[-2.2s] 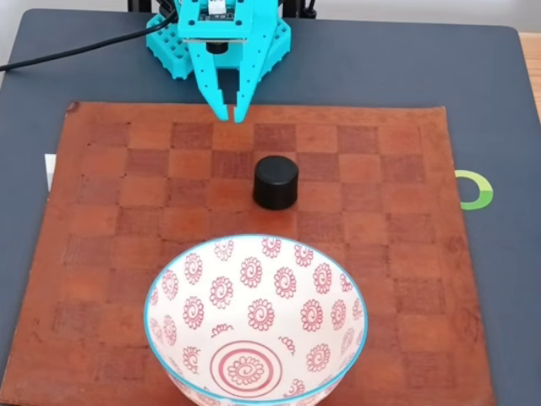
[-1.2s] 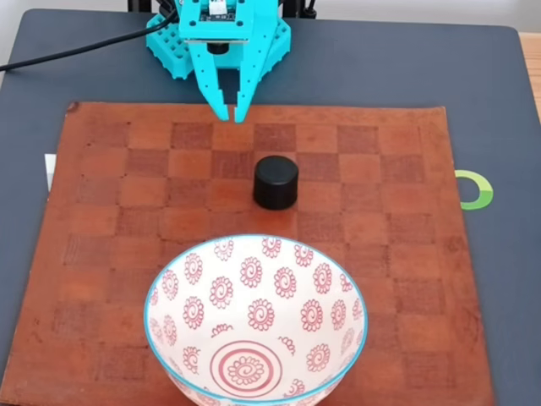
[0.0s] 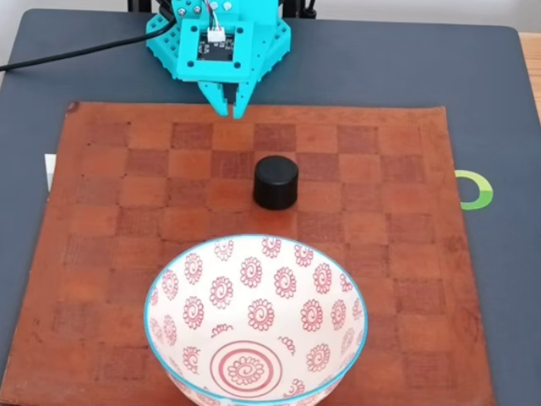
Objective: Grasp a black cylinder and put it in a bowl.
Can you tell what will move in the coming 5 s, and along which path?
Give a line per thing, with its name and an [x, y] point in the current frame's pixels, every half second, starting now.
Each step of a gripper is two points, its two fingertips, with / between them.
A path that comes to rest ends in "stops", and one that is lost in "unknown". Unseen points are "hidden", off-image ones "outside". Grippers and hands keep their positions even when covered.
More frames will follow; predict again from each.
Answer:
turquoise gripper: [224, 115]/[237, 118] [227, 115]/[248, 117] [235, 130]/[281, 127] [243, 145]/[315, 137] [241, 155]/[323, 147] [234, 160]/[316, 158] [233, 166]/[314, 165] [233, 172]/[314, 171] [234, 178]/[314, 176] [235, 186]/[311, 185] [252, 189]/[311, 187]

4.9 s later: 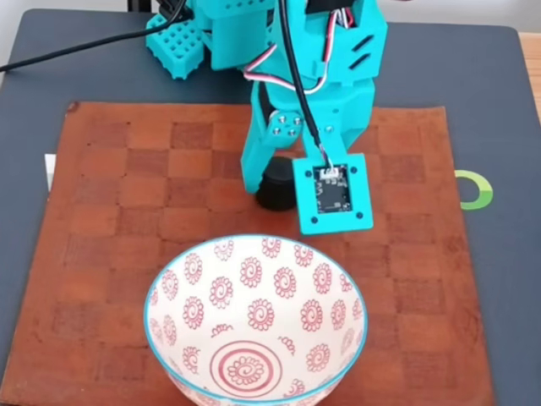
black cylinder: [277, 184] [283, 178] [265, 158] [247, 137] [244, 168] [251, 233] [253, 283] [251, 309] [248, 335] [247, 346] [247, 346]
turquoise gripper: [251, 191]/[312, 189] [255, 181]/[308, 180] [237, 162]/[290, 160] [218, 142]/[272, 141] [212, 172]/[270, 167] [214, 234]/[278, 223] [210, 249]/[271, 237] [198, 193]/[239, 188] [186, 138]/[208, 139] [193, 77]/[207, 80] [219, 49]/[233, 51]

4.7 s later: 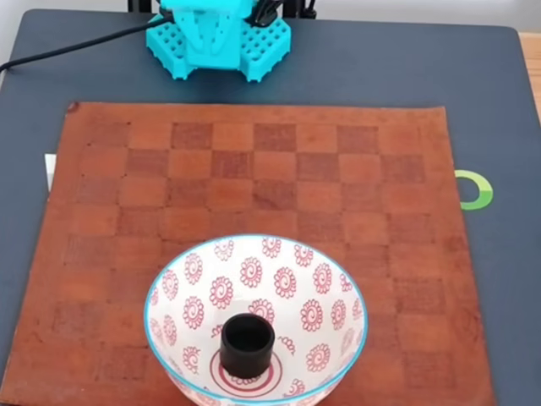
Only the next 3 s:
turquoise gripper: [201, 51]/[215, 53] [232, 47]/[245, 49] [243, 61]/[257, 62] [244, 90]/[257, 91] [244, 118]/[258, 120] stops

